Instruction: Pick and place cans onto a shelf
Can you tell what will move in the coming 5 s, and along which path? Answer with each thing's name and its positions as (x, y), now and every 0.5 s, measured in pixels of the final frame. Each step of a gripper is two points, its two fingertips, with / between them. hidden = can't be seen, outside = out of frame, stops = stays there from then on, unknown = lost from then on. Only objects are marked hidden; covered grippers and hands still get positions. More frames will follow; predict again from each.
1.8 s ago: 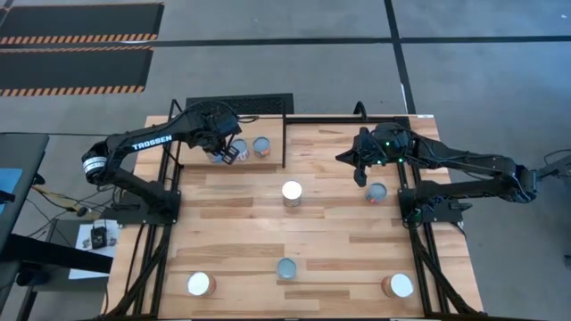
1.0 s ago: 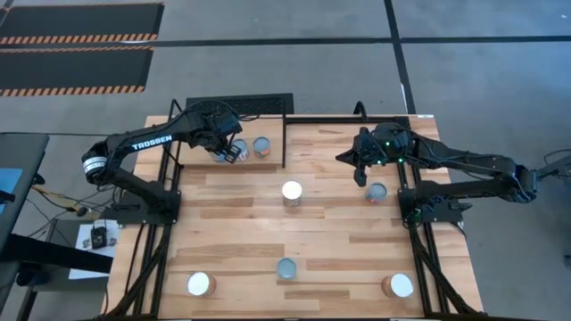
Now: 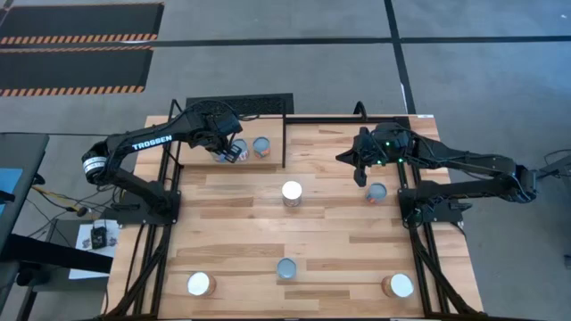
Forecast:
tall can with orange label: (201, 284) (201, 284) (201, 284) (201, 284) hidden hidden hidden hidden hidden hidden (208, 118)
robot's left gripper: (220, 145)/(220, 145) (219, 144)/(222, 145) (216, 139)/(219, 142) (232, 176)/(232, 177) (229, 254)/(229, 255) (211, 292)/(212, 293) (202, 283)/(211, 287) (209, 287)/(209, 288) (229, 251)/(229, 251) (243, 183)/(243, 183) (227, 135)/(227, 135)
robot's right gripper: (335, 158)/(335, 158) (335, 158)/(335, 158) (335, 158)/(335, 158) (334, 158)/(334, 157) (334, 165)/(334, 164) (334, 165)/(334, 164) (334, 169)/(334, 168) (333, 170)/(333, 170) (333, 170)/(333, 169) (334, 165)/(334, 165) (334, 160)/(334, 160)

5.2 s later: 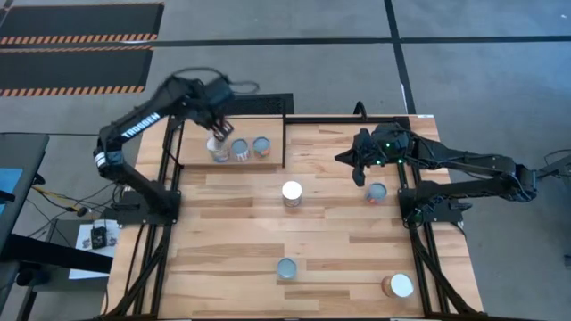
tall can with orange label: (208, 118) (189, 123) (186, 147) (193, 147) (195, 148) (195, 148) (195, 148) hidden hidden hidden (195, 148)
robot's left gripper: (211, 118)/(211, 118) (189, 127)/(189, 127) (191, 142)/(191, 142) (196, 144)/(196, 144) (199, 144)/(199, 144) (198, 145)/(200, 146) (198, 144)/(200, 146) (197, 140)/(199, 142) (229, 136)/(229, 136) (267, 171)/(267, 171) (284, 196)/(284, 196)
robot's right gripper: (334, 158)/(335, 158) (334, 158)/(335, 158) (334, 158)/(335, 157) (334, 158)/(335, 157) (335, 157)/(335, 156) (335, 157)/(335, 157) (335, 157)/(335, 157) (335, 157)/(335, 157) (335, 161)/(335, 161) (336, 167)/(336, 166) (338, 182)/(339, 181)

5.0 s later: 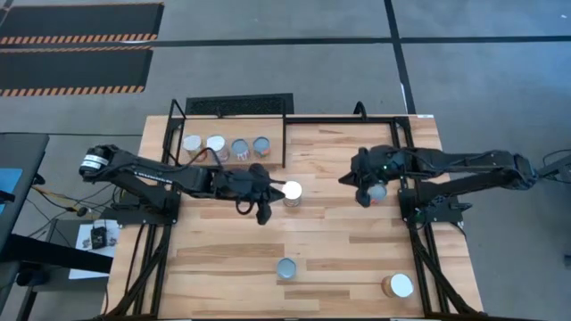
tall can with beige label: (292, 193) (292, 193) (291, 193) (289, 191) (276, 180) (242, 144) (213, 115) (219, 125) (220, 129) stops
robot's left gripper: (285, 195)/(285, 195) (282, 193)/(283, 196) (292, 197)/(293, 203) (289, 194)/(290, 196) (280, 178)/(280, 178) (245, 130)/(245, 130) (220, 108)/(220, 108) (226, 119)/(226, 119) (227, 124)/(227, 124) stops
robot's right gripper: (338, 182)/(339, 182) (328, 183)/(329, 182) (317, 181)/(317, 181) (320, 173)/(320, 173) (321, 168)/(321, 167) stops

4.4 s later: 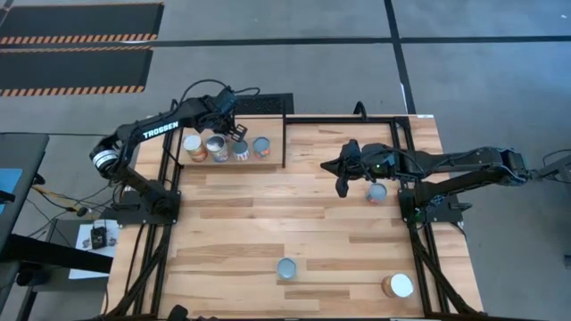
short can with red and blue label: (377, 193) (377, 193) (377, 193) (377, 193) hidden hidden hidden hidden hidden hidden (266, 195)
robot's left gripper: (228, 126)/(228, 126) (227, 127)/(227, 127) (226, 126)/(228, 127) (227, 118)/(229, 119) (243, 139)/(243, 139) (245, 146)/(245, 146) (246, 149)/(246, 149) (244, 151)/(244, 152) (232, 151)/(232, 151) (232, 151)/(232, 152) (236, 153)/(236, 154)
robot's right gripper: (320, 166)/(321, 165) (320, 166)/(321, 165) (320, 166)/(321, 165) (335, 173)/(335, 172) (366, 194)/(369, 190) (368, 195)/(375, 189) (350, 198)/(351, 197) (290, 198)/(290, 198) (263, 199)/(263, 197) (263, 200)/(265, 193) (266, 169)/(266, 169)

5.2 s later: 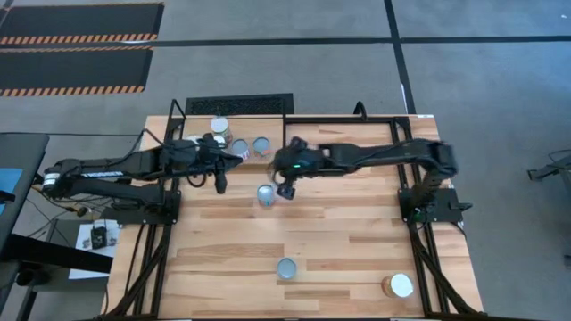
short can with red and blue label: (266, 195) (266, 195) (266, 195) (265, 195) hidden (239, 117) (243, 123) (243, 127) stops
robot's left gripper: (243, 160)/(243, 160) (255, 191)/(255, 192) (266, 198)/(267, 203) (265, 197)/(266, 199) (266, 177)/(266, 177) (244, 117)/(244, 117) (252, 122)/(252, 122) (250, 125)/(250, 125) (249, 126)/(250, 126) stops
robot's right gripper: (274, 170)/(274, 169) (318, 166)/(318, 166) (339, 156)/(340, 156) (343, 154)/(343, 154) stops

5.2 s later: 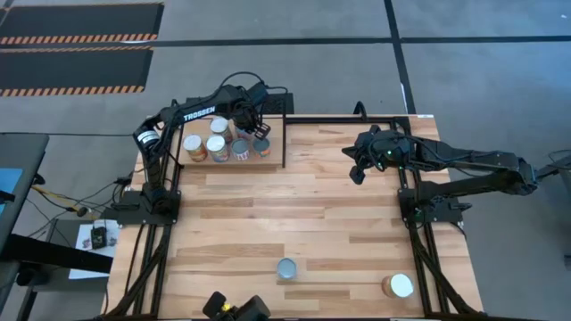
robot's left gripper: (249, 129)/(251, 130) (253, 126)/(255, 127) (253, 120)/(254, 121) (250, 120)/(250, 120) (247, 123)/(247, 123) (243, 130)/(243, 130) (240, 132)/(240, 132) (241, 131)/(241, 131) (262, 121)/(262, 121) (263, 144)/(263, 144) (259, 170)/(259, 170)
robot's right gripper: (342, 151)/(342, 151) (342, 151)/(342, 151) (342, 151)/(342, 151) (342, 151)/(342, 151) (342, 151)/(342, 151) (342, 151)/(342, 151) (342, 151)/(342, 151) (342, 151)/(342, 151) (340, 147)/(340, 147) (346, 160)/(346, 160) (354, 186)/(354, 186)

